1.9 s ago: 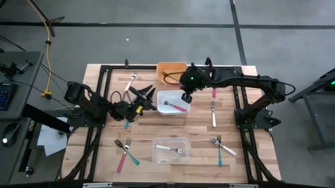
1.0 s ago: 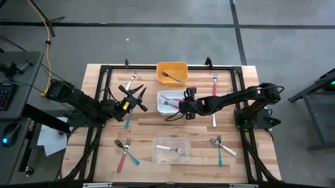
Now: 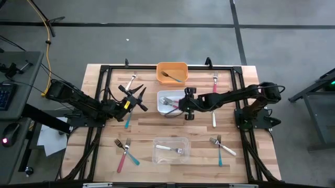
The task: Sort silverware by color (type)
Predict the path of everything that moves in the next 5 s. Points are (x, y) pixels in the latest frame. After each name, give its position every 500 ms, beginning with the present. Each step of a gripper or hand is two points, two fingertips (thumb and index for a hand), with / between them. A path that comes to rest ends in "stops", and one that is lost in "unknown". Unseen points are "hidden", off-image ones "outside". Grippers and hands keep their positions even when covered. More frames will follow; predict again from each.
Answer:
robot's left gripper: (144, 85)/(146, 87) (144, 85)/(146, 87) (145, 85)/(147, 87) (149, 92)/(150, 93) (160, 115)/(160, 115) (139, 135)/(138, 136) (128, 143)/(127, 148) (124, 148)/(122, 152) (123, 148)/(122, 149) (127, 138)/(127, 139) (138, 108)/(138, 108)
robot's right gripper: (183, 104)/(183, 99) (182, 103)/(183, 97) (184, 101)/(185, 100) (186, 105)/(186, 105) (194, 101)/(194, 101) stops

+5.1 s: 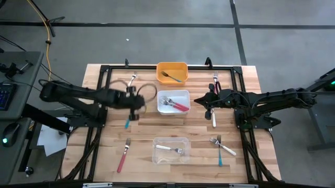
human hand: outside outside (142, 187)/(144, 182) (145, 182)/(147, 177) (148, 176)/(149, 171) outside outside outside outside outside outside
robot's left gripper: (142, 102)/(142, 102) (155, 76)/(155, 76) (165, 72)/(165, 72) (167, 70)/(167, 70) (168, 71)/(168, 71) (167, 70)/(167, 71) (167, 71)/(166, 71) (162, 73)/(162, 73) (154, 80)/(154, 80) (153, 92)/(153, 92) (154, 94)/(154, 94)
robot's right gripper: (194, 101)/(194, 101) (194, 100)/(194, 100) (194, 100)/(194, 100) (193, 100)/(193, 100) (193, 100)/(193, 100) (193, 100)/(193, 100) (194, 100)/(194, 100) (194, 101)/(194, 101) (198, 104)/(198, 103) (211, 129)/(212, 127) (220, 144)/(223, 139)

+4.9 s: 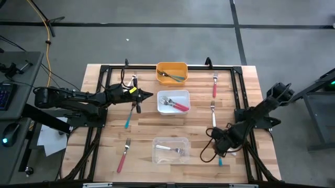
white-handled fork: (223, 147) (223, 147) (222, 146) hidden hidden (190, 148) (182, 151) (174, 153) (172, 155) stops
robot's right gripper: (221, 144)/(223, 139) (218, 145)/(220, 141) (218, 143)/(219, 140) (217, 141)/(217, 140) (205, 143)/(205, 143) (183, 147)/(183, 147) (175, 149)/(175, 149) (174, 147)/(174, 146) (175, 139)/(174, 137) (175, 126)/(175, 126) (186, 111)/(186, 111)

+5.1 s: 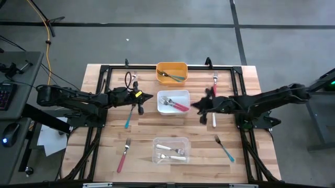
pink-handled fork: (215, 85) (215, 85) (215, 85) (215, 85) (215, 85) (212, 87) (207, 89) (193, 93) (178, 98) (175, 100) (175, 101)
robot's right gripper: (190, 105)/(190, 105) (208, 95)/(209, 94) (212, 82)/(217, 81) (213, 82)/(217, 82) (213, 83)/(216, 83) (210, 85)/(211, 85) (207, 86)/(208, 85) (189, 93)/(189, 92) (172, 99)/(172, 98) stops

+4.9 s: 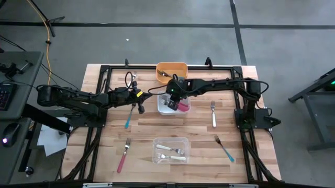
teal-handled fork: (131, 113) (131, 113) (131, 113) (131, 113) (131, 113) (131, 113) (131, 113) (131, 113) (131, 113) (133, 109) (147, 84)
robot's left gripper: (152, 95)/(152, 95) (152, 95)/(152, 95) (152, 95)/(152, 95) (153, 105)/(153, 105) (143, 113)/(143, 115) (133, 107)/(135, 109) (131, 106)/(133, 109) (131, 107)/(134, 110) (131, 108)/(133, 110) (136, 107)/(136, 107) (150, 79)/(150, 80)
robot's right gripper: (171, 98)/(172, 96) (171, 96)/(171, 96) (181, 98)/(181, 98) (197, 100)/(197, 100) (199, 101)/(199, 101) stops

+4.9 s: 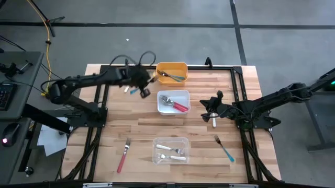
teal-handled fork: (143, 86) (167, 72) (169, 73) (170, 74) stops
robot's left gripper: (147, 83)/(147, 84) (172, 70)/(172, 70) (175, 74)/(175, 74) (175, 72)/(175, 74) (171, 70)/(172, 70) (159, 75)/(159, 75) (152, 86)/(152, 86) (152, 89)/(152, 89) stops
robot's right gripper: (200, 101)/(200, 101) (200, 101)/(200, 101) (200, 101)/(200, 101) (200, 101)/(200, 101) (200, 101)/(200, 101) (201, 105)/(201, 105) (203, 109)/(204, 107) (211, 112)/(214, 109) (212, 111)/(216, 109) (211, 112)/(213, 111) (211, 115)/(214, 113)

